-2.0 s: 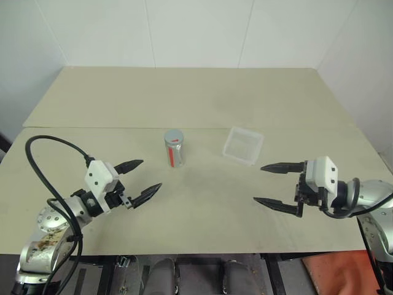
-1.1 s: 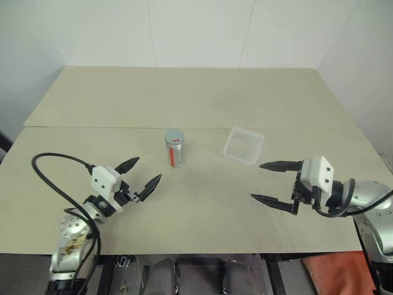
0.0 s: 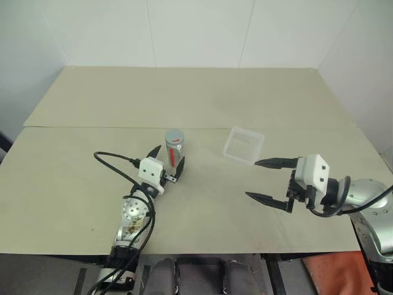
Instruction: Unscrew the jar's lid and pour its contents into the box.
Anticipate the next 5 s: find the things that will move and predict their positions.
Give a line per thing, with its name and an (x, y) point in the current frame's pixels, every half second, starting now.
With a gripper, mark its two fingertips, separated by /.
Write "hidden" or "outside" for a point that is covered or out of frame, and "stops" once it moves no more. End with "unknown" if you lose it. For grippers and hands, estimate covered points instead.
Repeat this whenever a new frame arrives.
silver jar with red stripe: (175, 151) (176, 151) (177, 149) (188, 144) (196, 147) (198, 146) (198, 145) (198, 147) (201, 160) (204, 167) (205, 168)
grey lid with red mark: (174, 137) (176, 137) (178, 136) (189, 131) (198, 134) (199, 133) (199, 132) (199, 135) (201, 147) (204, 154) (206, 156)
left gripper: (161, 145)/(185, 156) (166, 141)/(190, 150) (170, 144)/(186, 146) (180, 138)/(198, 143) (189, 141)/(206, 148) (191, 140)/(209, 146) (191, 140)/(209, 147) (191, 143)/(209, 150) (196, 154)/(212, 165) (198, 158)/(214, 172) (199, 159)/(216, 173)
right gripper: (254, 163)/(245, 192) (255, 162)/(246, 190) (255, 162)/(245, 191) (234, 135)/(220, 163) (207, 127)/(190, 152) (204, 120)/(184, 141) (203, 120)/(185, 138) (200, 124)/(185, 141) (200, 135)/(190, 157) (199, 142)/(195, 166) (198, 144)/(200, 168)

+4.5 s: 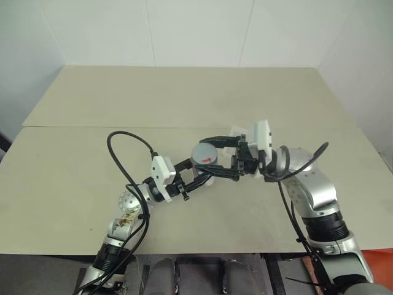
silver jar with red stripe: (204, 167) (205, 168) (207, 169) (206, 164) (204, 155) (203, 147) (203, 145) (204, 146) (204, 147) (205, 155) (206, 163)
grey lid with red mark: (204, 154) (206, 156) (208, 157) (208, 152) (206, 143) (204, 135) (204, 132) (205, 133) (206, 135) (207, 143) (207, 151)
left gripper: (198, 158)/(214, 172) (199, 159)/(216, 173) (201, 159)/(218, 174) (200, 155)/(217, 168) (198, 148)/(215, 158) (196, 141)/(214, 149) (196, 139)/(214, 147) (196, 140)/(214, 148) (197, 141)/(214, 150) (199, 148)/(215, 158) (200, 155)/(217, 167)
right gripper: (199, 142)/(195, 166) (198, 144)/(200, 168) (197, 146)/(205, 171) (200, 139)/(201, 164) (204, 126)/(193, 151) (207, 114)/(187, 140) (209, 117)/(189, 140) (207, 119)/(189, 139) (204, 121)/(190, 139) (200, 131)/(194, 151) (195, 141)/(199, 164)

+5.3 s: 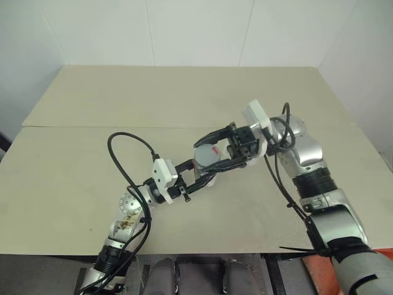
right gripper: (193, 146)/(201, 170) (194, 150)/(204, 173) (192, 141)/(208, 172) (195, 137)/(203, 170) (197, 133)/(199, 169) (201, 130)/(198, 167) (211, 132)/(207, 167) (218, 132)/(214, 169) (211, 135)/(208, 172) (202, 133)/(199, 170) (205, 133)/(201, 168)

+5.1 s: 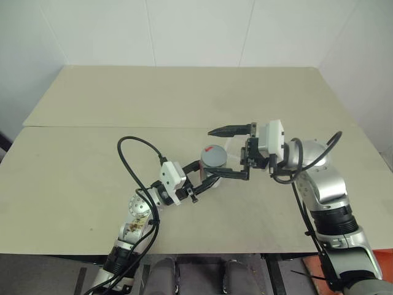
right gripper: (208, 133)/(204, 169) (215, 136)/(210, 170) (225, 133)/(220, 166) (232, 140)/(227, 173) (224, 139)/(220, 172) (214, 139)/(211, 172) (210, 141)/(207, 174) (210, 145)/(208, 171) (211, 145)/(209, 171) (211, 146)/(209, 171) (212, 146)/(212, 170)

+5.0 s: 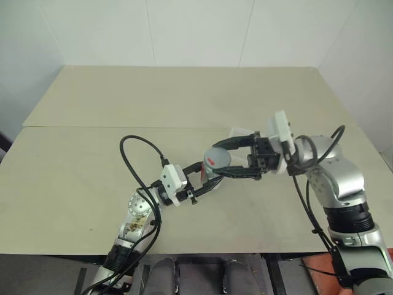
silver jar with red stripe: (213, 170) (211, 170) (203, 159) (198, 152) (197, 145) (210, 124) (230, 114) (230, 109) (221, 105) (209, 103) (182, 130)
grey lid with red mark: (217, 159) (241, 147) (278, 172) (281, 187) (280, 189) (283, 191) (285, 192) (285, 192) (285, 192) (284, 191) (283, 189)
left gripper: (208, 161)/(224, 176) (206, 161)/(221, 175) (197, 151)/(213, 163) (193, 144)/(208, 155) (191, 138)/(206, 149) (204, 116)/(214, 129) (226, 116)/(236, 108) (226, 110)/(239, 106) (216, 102)/(229, 106) (201, 98)/(216, 107) (174, 127)/(191, 129)
right gripper: (212, 146)/(212, 170) (239, 136)/(233, 157) (281, 164)/(267, 176) (291, 178)/(272, 189) (291, 160)/(271, 176) (283, 149)/(262, 165) (290, 156)/(268, 170) (293, 159)/(269, 173) (293, 159)/(269, 172) (291, 158)/(268, 172) (278, 155)/(257, 169)

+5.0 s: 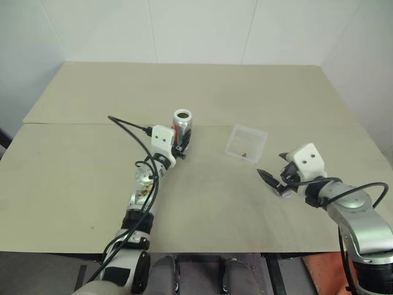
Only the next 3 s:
silver jar with red stripe: (182, 130) (179, 138) (174, 144) stops
left gripper: (174, 127)/(191, 129) (171, 135)/(187, 137) (166, 141)/(184, 143) (163, 144)/(184, 151) (151, 162)/(172, 173) (136, 177)/(153, 198) (136, 179)/(150, 204)
right gripper: (278, 155)/(257, 169) (274, 154)/(254, 169) (274, 154)/(254, 169) (271, 154)/(252, 170) (268, 155)/(250, 171) (280, 161)/(265, 185) (290, 168)/(280, 196)

